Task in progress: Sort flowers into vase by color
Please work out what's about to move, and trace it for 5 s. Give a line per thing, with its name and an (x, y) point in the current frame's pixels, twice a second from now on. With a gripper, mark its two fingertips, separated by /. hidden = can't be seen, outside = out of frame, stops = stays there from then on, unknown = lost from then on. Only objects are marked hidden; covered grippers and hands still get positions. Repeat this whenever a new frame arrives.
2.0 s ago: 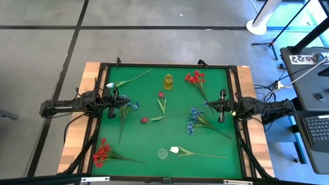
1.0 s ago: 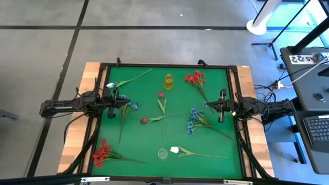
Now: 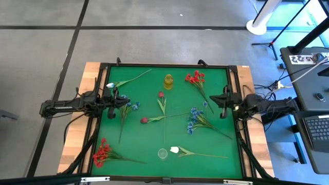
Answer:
red flower bunch: (198, 87) (198, 87) (198, 87) (198, 87) (198, 87) (199, 86) (200, 85) (198, 77) (187, 67) (181, 94) (176, 122)
robot's right gripper: (209, 98)/(209, 98) (208, 89)/(208, 88) (204, 87)/(206, 86) (201, 88)/(205, 85) (200, 90)/(205, 86) (200, 92)/(205, 88) (203, 89)/(204, 88) (200, 80)/(200, 80) (189, 78)/(189, 77) (178, 109)/(178, 109) (172, 132)/(172, 132)

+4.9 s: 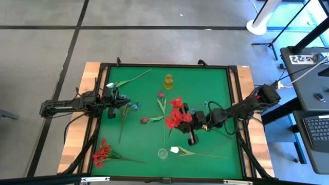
red flower bunch: (176, 116) (174, 144) (161, 143) stops
robot's right gripper: (171, 127)/(171, 127) (167, 147)/(167, 147) (159, 145)/(159, 143) (162, 149)/(161, 139) (171, 147)/(170, 135) (175, 123)/(178, 114) (166, 113)/(171, 106) (162, 109)/(167, 104) (160, 110)/(165, 104) (162, 110)/(164, 107) (164, 105)/(164, 105)

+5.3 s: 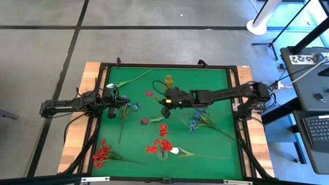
red tulip: (164, 105) (182, 120) (200, 135) (202, 149) (189, 153) (176, 152) (168, 147) (169, 144) (174, 143) (171, 141) (171, 141)
robot's right gripper: (159, 101)/(159, 101) (167, 100)/(167, 100) (187, 124)/(187, 123) (194, 149)/(193, 149) (180, 154)/(180, 154) (172, 150)/(172, 150) (164, 148)/(164, 144) (162, 152)/(161, 139) (168, 152)/(166, 135) (180, 106)/(188, 92) (188, 88)/(196, 79)

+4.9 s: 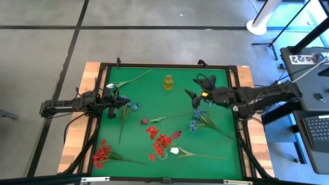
blue flower bunch: (126, 114) (126, 114) (126, 114) (126, 114) (126, 114) (126, 114) (126, 114) (125, 114) (125, 112) (133, 101) (149, 83)
robot's left gripper: (129, 101)/(129, 101) (129, 100)/(129, 100) (122, 94)/(122, 94) (131, 92)/(131, 93) (118, 97)/(120, 98) (118, 118)/(120, 119) (120, 118)/(123, 119) (119, 120)/(124, 122) (123, 118)/(125, 119) (130, 111)/(131, 111) (149, 92)/(149, 92)
robot's right gripper: (185, 90)/(194, 80) (192, 92)/(201, 84) (190, 93)/(199, 85) (190, 90)/(199, 82) (189, 90)/(198, 82) (189, 91)/(197, 83) (188, 91)/(197, 83) (188, 91)/(197, 83) (188, 91)/(197, 83) (186, 91)/(195, 83) (182, 96)/(190, 88)

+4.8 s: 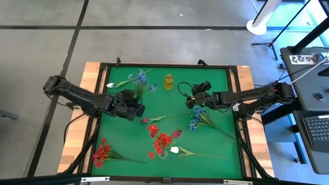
blue flower bunch: (140, 90) (158, 75) (156, 55) (161, 52) (164, 49) (165, 48) (170, 48) (170, 50) (170, 58) (169, 65) (168, 65)
robot's left gripper: (140, 99)/(140, 99) (158, 83)/(158, 84) (160, 66)/(160, 66) (169, 64)/(169, 65) (167, 60)/(167, 61) (167, 59)/(167, 59) (173, 58)/(173, 58) (173, 62)/(173, 62) (170, 65)/(171, 67) (169, 69)/(171, 74) (154, 70)/(158, 76)
robot's right gripper: (185, 93)/(193, 85) (182, 98)/(189, 89) (179, 96)/(186, 86) (178, 91)/(183, 82) (192, 84)/(198, 75) (192, 85)/(198, 76) stops

